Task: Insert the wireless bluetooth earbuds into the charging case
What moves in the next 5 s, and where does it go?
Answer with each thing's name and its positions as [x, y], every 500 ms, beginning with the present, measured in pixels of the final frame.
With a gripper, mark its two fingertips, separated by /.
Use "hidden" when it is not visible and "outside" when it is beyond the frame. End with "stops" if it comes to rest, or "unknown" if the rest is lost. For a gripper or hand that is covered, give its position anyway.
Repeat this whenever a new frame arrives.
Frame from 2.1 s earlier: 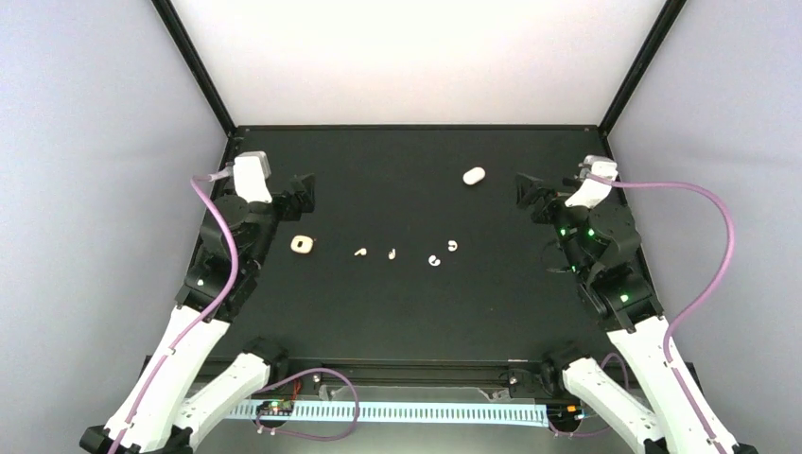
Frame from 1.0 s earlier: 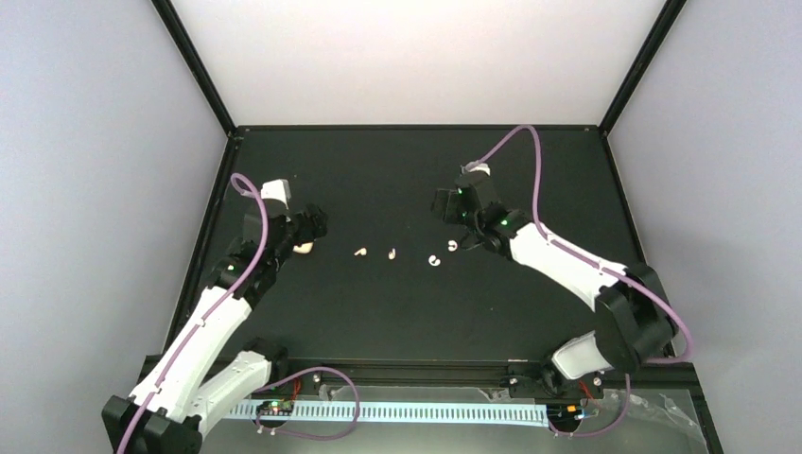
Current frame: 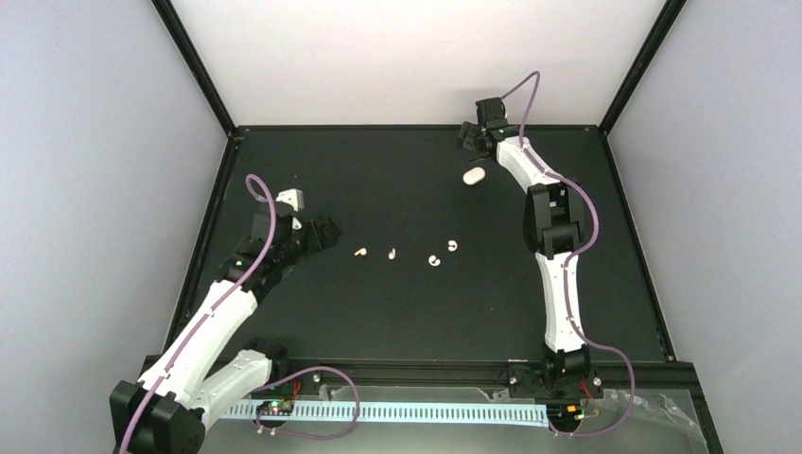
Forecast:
white oval charging case: [474, 176] [472, 177] [472, 178] [472, 179] [474, 186] [475, 194] [475, 212] [469, 264] [454, 297] [444, 306] hidden
left gripper: [331, 219]/[340, 235] [331, 216]/[341, 233] [332, 216]/[342, 234] [333, 217]/[343, 234] [334, 218]/[344, 235] [334, 219]/[344, 235] [336, 221]/[346, 235] [341, 224]/[351, 237] [338, 227]/[346, 240] [332, 234]/[339, 247] [332, 236]/[339, 249]
right gripper: [462, 125]/[459, 145] [464, 158]/[480, 165] [462, 164]/[480, 171] [460, 169]/[480, 176] [462, 178]/[482, 183] [465, 188]/[484, 191] [466, 207]/[485, 208] [459, 262]/[479, 261] [443, 300]/[463, 295] [432, 312]/[453, 306] [434, 318]/[452, 310]

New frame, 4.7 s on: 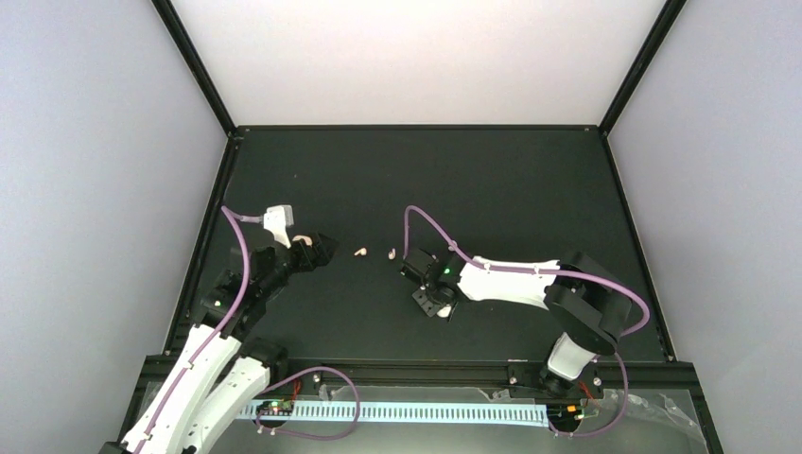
white oval charging case: [444, 307] hidden hidden hidden hidden hidden [420, 278] [419, 275] [417, 274] [416, 273] [404, 267]
left gripper: [331, 237]/[337, 250] [333, 236]/[340, 249] [336, 237]/[344, 249] [343, 240]/[349, 252] [362, 246]/[365, 260] [385, 254]/[386, 268] [408, 262]/[406, 277] [417, 264]/[414, 278] [418, 263]/[416, 277] [419, 266]/[416, 277] [406, 260]/[406, 273]
right gripper: [431, 315]/[452, 309] [436, 321]/[451, 311] [436, 321]/[449, 312] [436, 321]/[449, 311] [432, 310]/[443, 305] [425, 294]/[434, 298] [419, 278]/[426, 290] [416, 270]/[423, 284] [415, 269]/[421, 282] [415, 267]/[420, 283] [432, 243]/[423, 268]

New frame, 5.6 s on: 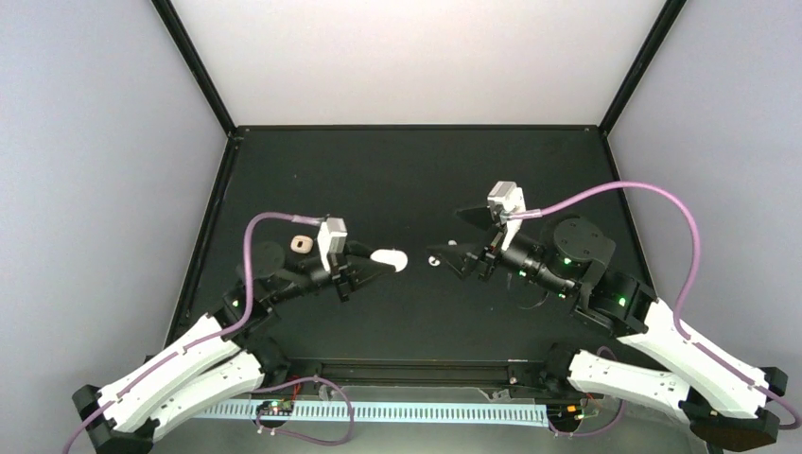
white oval charging case: [388, 260] [386, 281] [391, 282] [391, 282] [391, 282] [390, 283] [391, 281] [393, 279] stops
left gripper: [390, 252]/[393, 268] [385, 273]/[390, 292] [390, 275]/[396, 292] [390, 275]/[397, 292] [390, 274]/[396, 292] [390, 274]/[395, 295] [392, 271]/[395, 295] [392, 270]/[397, 291] stops
right gripper: [454, 212]/[427, 247] [409, 248]/[399, 287] [409, 251]/[397, 287] [404, 260]/[398, 288] [402, 271]/[398, 290] [403, 272]/[399, 290] [406, 271]/[401, 287] [407, 270]/[402, 286] [404, 264]/[402, 286] stops

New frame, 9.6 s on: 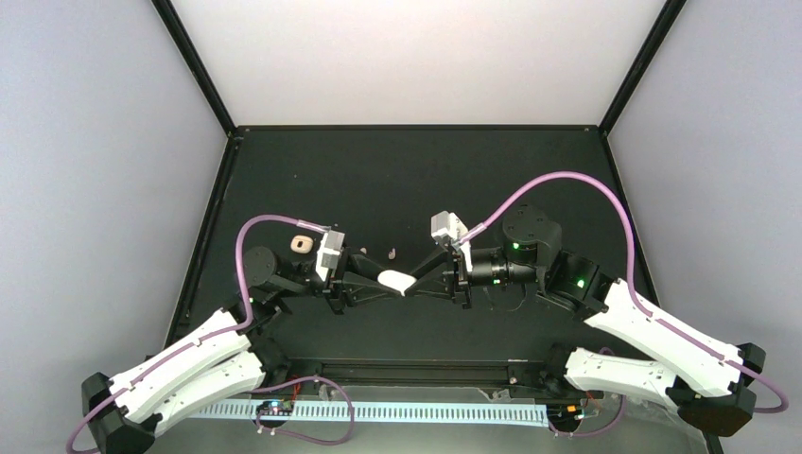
white oval charging case: [396, 281] [397, 282] [397, 283] [397, 281] [389, 277] [378, 280] [385, 288] [387, 287] [388, 287] [390, 286] [396, 283]
left gripper: [396, 273]/[400, 292] [396, 274]/[400, 293] [396, 275]/[400, 293] [396, 275]/[400, 293] [387, 273]/[392, 291] [376, 271]/[382, 290] [383, 278]/[389, 299] [385, 279]/[391, 300] [386, 281]/[391, 302] [388, 280]/[393, 300] [393, 277]/[398, 297]
right gripper: [410, 273]/[405, 291] [409, 270]/[405, 291] [410, 261]/[406, 289] [416, 247]/[406, 275] [421, 238]/[408, 266] [420, 239]/[407, 269] [397, 265]/[392, 298] [406, 256]/[396, 287] [404, 256]/[396, 281] [400, 261]/[395, 280] [400, 263]/[397, 276]

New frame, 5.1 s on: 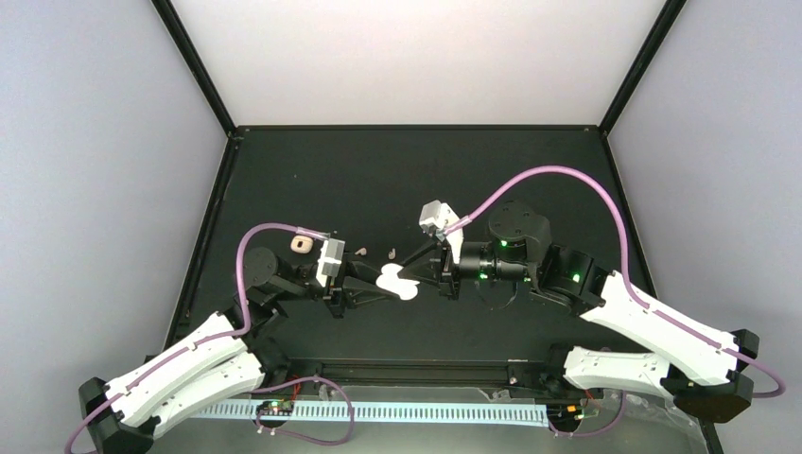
right gripper: [401, 263]/[397, 275] [403, 262]/[400, 273] [407, 259]/[403, 270] [410, 256]/[405, 267] [413, 255]/[408, 265] [414, 254]/[409, 265] [415, 253]/[410, 265] [414, 252]/[409, 266] [414, 251]/[408, 269] [415, 246]/[407, 271] [421, 238]/[410, 273]

